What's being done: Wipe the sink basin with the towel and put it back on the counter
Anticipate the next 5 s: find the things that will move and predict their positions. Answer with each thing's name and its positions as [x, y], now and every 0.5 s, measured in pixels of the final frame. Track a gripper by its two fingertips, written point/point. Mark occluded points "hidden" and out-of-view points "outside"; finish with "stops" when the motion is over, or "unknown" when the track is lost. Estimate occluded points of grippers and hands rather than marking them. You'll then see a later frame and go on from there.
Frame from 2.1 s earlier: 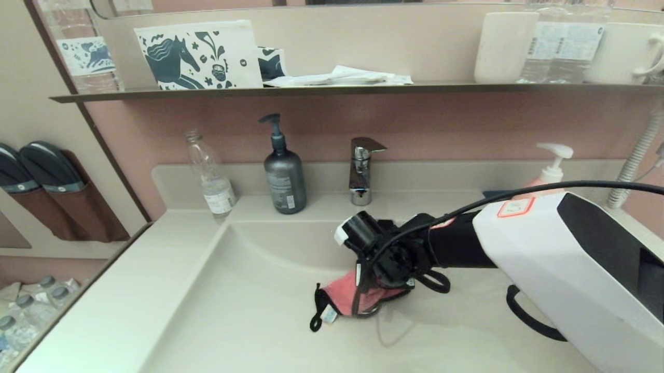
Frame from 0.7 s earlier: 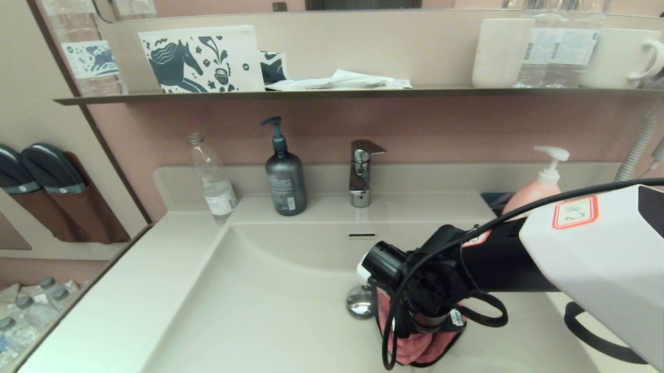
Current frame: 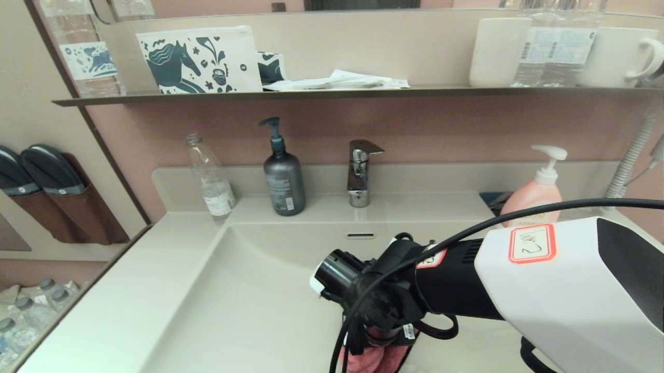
pink towel with black trim: [376, 346] [333, 338] [318, 322] [312, 305] [333, 295] [366, 296] [399, 316] [399, 336] [352, 343] [317, 329] [308, 312]
black robot gripper: [372, 340]/[382, 337] [337, 327]/[347, 323] [326, 312]/[334, 307] [323, 297]/[329, 290] [346, 285]/[354, 278] [375, 287]/[384, 282] [398, 309]/[407, 305] [389, 330]/[398, 326] [343, 339]/[352, 334] [314, 322]/[322, 315] [312, 305]/[319, 298]

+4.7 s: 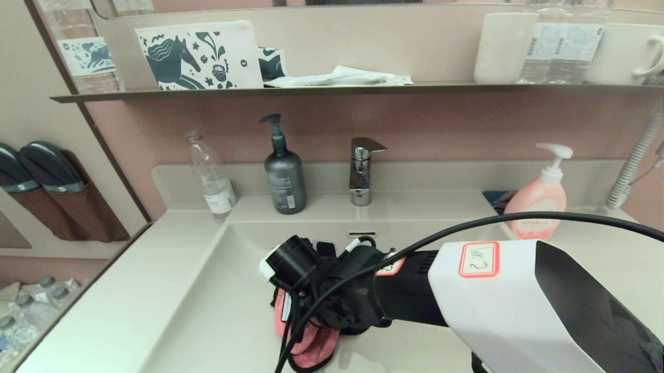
pink towel with black trim: [309, 324] [308, 306] [308, 289] [322, 284] [358, 283] [381, 310] [393, 338] [346, 346] [351, 350] [427, 349] [531, 298]
black robot gripper: [309, 316]/[316, 309] [314, 300]/[320, 293] [319, 285]/[326, 278] [338, 281]/[344, 273] [376, 279]/[383, 273] [391, 308]/[399, 304] [393, 338]/[403, 335] [345, 338]/[354, 335] [357, 331]/[366, 328] [434, 314]/[443, 313] [522, 257]/[529, 262]

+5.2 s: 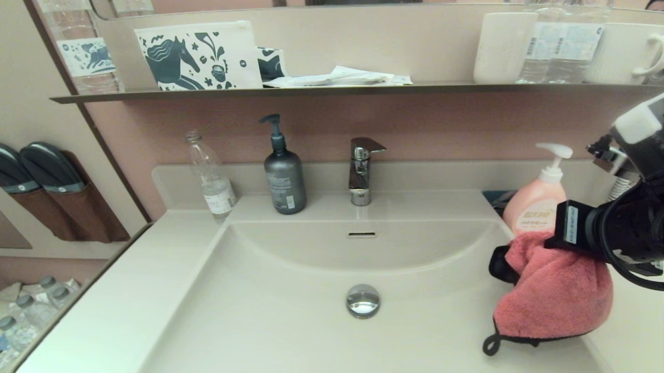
pink towel with black trim: [553, 289] [523, 253] [499, 231] [460, 230] [431, 227] [425, 224] [443, 226] [462, 226] [445, 228] [406, 234] [424, 227]
black robot gripper: [543, 245]/[549, 251] [521, 213]/[528, 219] [500, 194]/[506, 200] [450, 201]/[456, 205] [419, 206]/[427, 208] [415, 208]/[422, 210] [436, 212]/[443, 214] [457, 214]/[465, 216] [434, 216]/[442, 217] [397, 222]/[404, 223] [421, 216]/[428, 217]

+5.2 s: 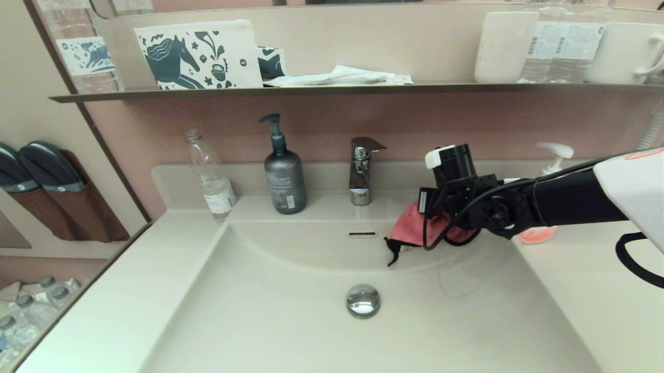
pink towel with black trim: [432, 225] [479, 234] [554, 259] [604, 297] [632, 326] [622, 327] [600, 304] [579, 281] [579, 283] [600, 311] [620, 329]
black robot gripper: [431, 213]/[438, 214] [474, 211]/[481, 214] [544, 214]/[550, 221] [599, 255]/[606, 261] [620, 292]/[628, 297] [595, 305]/[603, 309] [578, 280]/[586, 284] [561, 256]/[568, 260] [565, 263]/[571, 267] [596, 313]/[602, 319] [626, 350]/[632, 356]

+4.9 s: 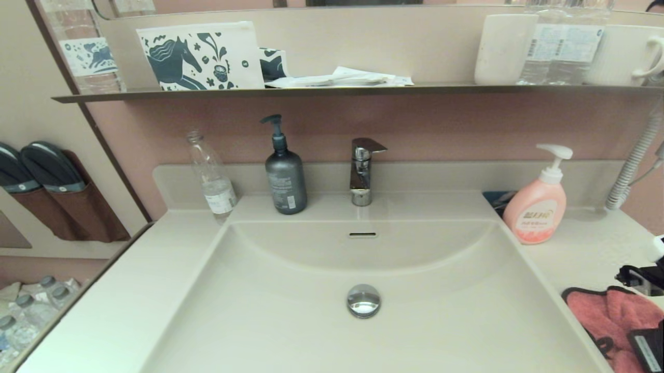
pink towel with black trim: [621, 331] [614, 322] [599, 299] [577, 270] [593, 264] [612, 262] [587, 274] [589, 293] [630, 311] [645, 292] [643, 281]
black robot gripper: [630, 356]/[636, 363] [611, 327]/[618, 332] [578, 281]/[584, 286] [558, 251]/[565, 256] [590, 248]/[596, 253] [611, 252]/[617, 257] [580, 263]/[587, 268] [585, 292]/[591, 297] [648, 305]/[654, 310] [659, 285]/[661, 290] [649, 268]/[651, 273]

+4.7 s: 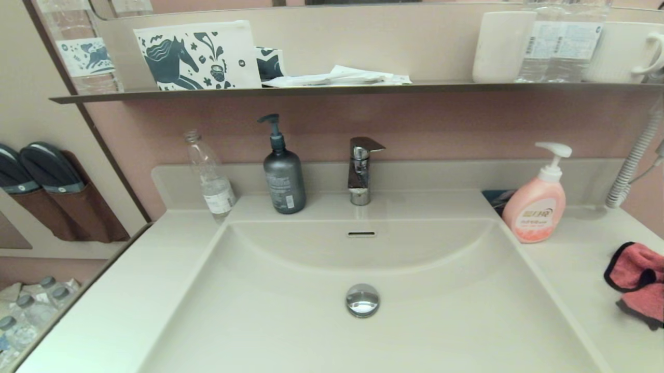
pink towel with black trim: [653, 284] [634, 278] [616, 271] [614, 273] [616, 275] [613, 272] [608, 266] [604, 261] stops
black robot gripper: [663, 276]/[663, 281] [635, 261]/[639, 266] [607, 245]/[613, 251] [603, 247]/[616, 254] [604, 251]/[624, 260] [604, 245]/[635, 258] [605, 236]/[647, 252] [607, 230]/[659, 248] [627, 254]/[662, 276] [642, 275]/[663, 297] [646, 285]/[663, 308]

